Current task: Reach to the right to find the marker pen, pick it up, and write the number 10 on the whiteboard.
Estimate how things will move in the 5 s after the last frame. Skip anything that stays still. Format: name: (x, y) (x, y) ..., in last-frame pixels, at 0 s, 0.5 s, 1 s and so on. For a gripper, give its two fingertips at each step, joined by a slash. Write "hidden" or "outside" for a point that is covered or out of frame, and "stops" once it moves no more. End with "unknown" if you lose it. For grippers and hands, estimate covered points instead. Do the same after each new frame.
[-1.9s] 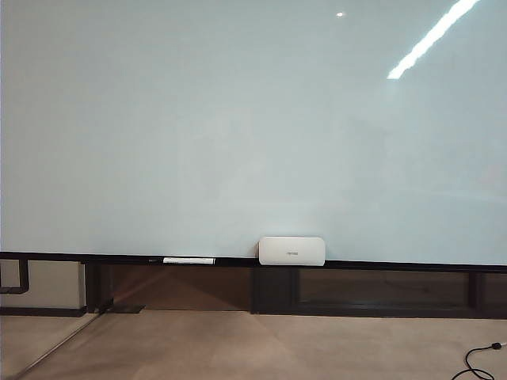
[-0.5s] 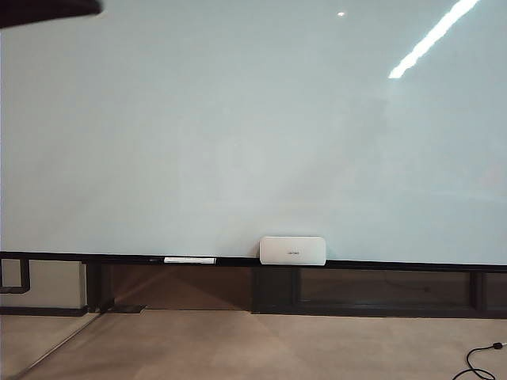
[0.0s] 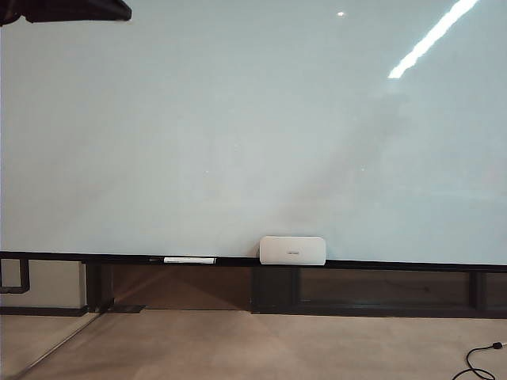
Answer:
robot's left gripper: (148, 20)/(148, 20) (156, 44)/(156, 44) (158, 41)/(158, 41) (177, 65)/(177, 65) (182, 55)/(182, 55) (190, 85)/(190, 85) (194, 91)/(194, 91) (195, 95)/(195, 95) stops

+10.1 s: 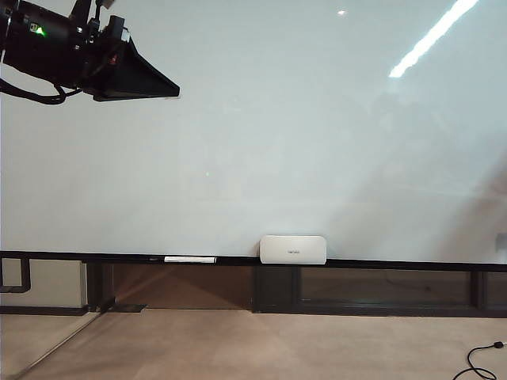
black-and-white marker pen: hidden hidden hidden hidden (459, 65) (395, 30) (358, 29) (329, 22) (298, 6) (285, 2) (286, 2)
robot's left gripper: (194, 94)/(194, 94) (194, 94)/(194, 94) (194, 94)/(194, 94) (193, 44)/(193, 44) (138, 8)/(138, 8) outside outside outside outside outside outside
robot's right gripper: outside outside outside outside (474, 54)/(483, 55) (404, 21)/(412, 22) (365, 20)/(372, 22) (328, 4)/(335, 6) outside outside outside

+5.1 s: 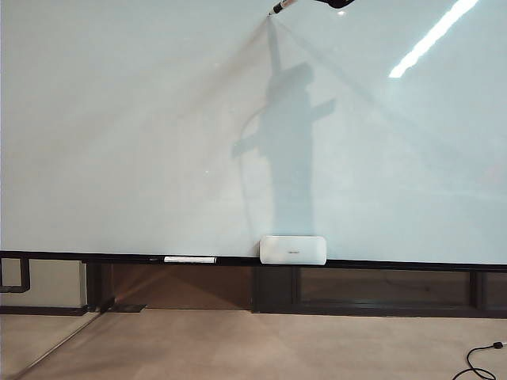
black-and-white marker pen: (286, 2) (286, 7) (286, 23) (287, 47) (288, 68) (299, 42) (301, 9) (302, 2) (307, 3) (309, 26) (307, 35)
robot's right gripper: outside outside (293, 17)/(299, 19) (292, 52)/(299, 54) (292, 70)/(298, 72) (305, 19)/(311, 20) (312, 2)/(319, 3) outside outside (314, 18)/(321, 20) (316, 79)/(322, 80)

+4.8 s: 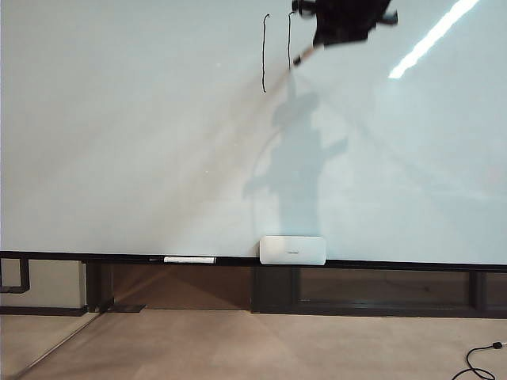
black-and-white marker pen: (310, 52) (303, 15) (309, 7) (302, 2) (304, 7) hidden (344, 35) (342, 70) (338, 78) (319, 80) (307, 83)
robot's right gripper: (315, 43)/(321, 44) (313, 33)/(320, 34) outside outside (312, 4)/(318, 6) outside (351, 17)/(357, 17) (349, 74)/(355, 74) (347, 83)/(354, 84) (325, 85)/(332, 85) (316, 83)/(322, 84)

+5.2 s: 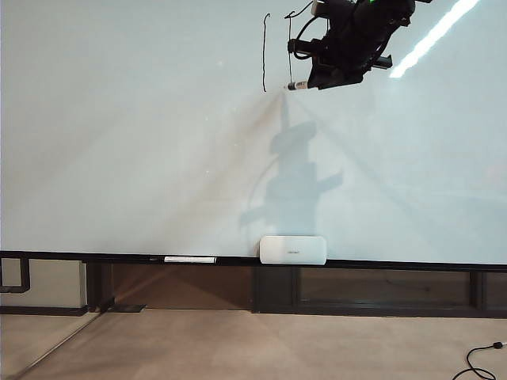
black-and-white marker pen: (303, 85) (314, 82) (325, 79) (336, 78) (346, 63) (356, 32) hidden hidden hidden hidden (496, 2)
robot's right gripper: (308, 85)/(315, 86) (313, 88)/(319, 88) (331, 82)/(338, 82) (341, 83)/(348, 83) (349, 60)/(356, 60) (359, 31)/(366, 31) outside outside outside outside outside

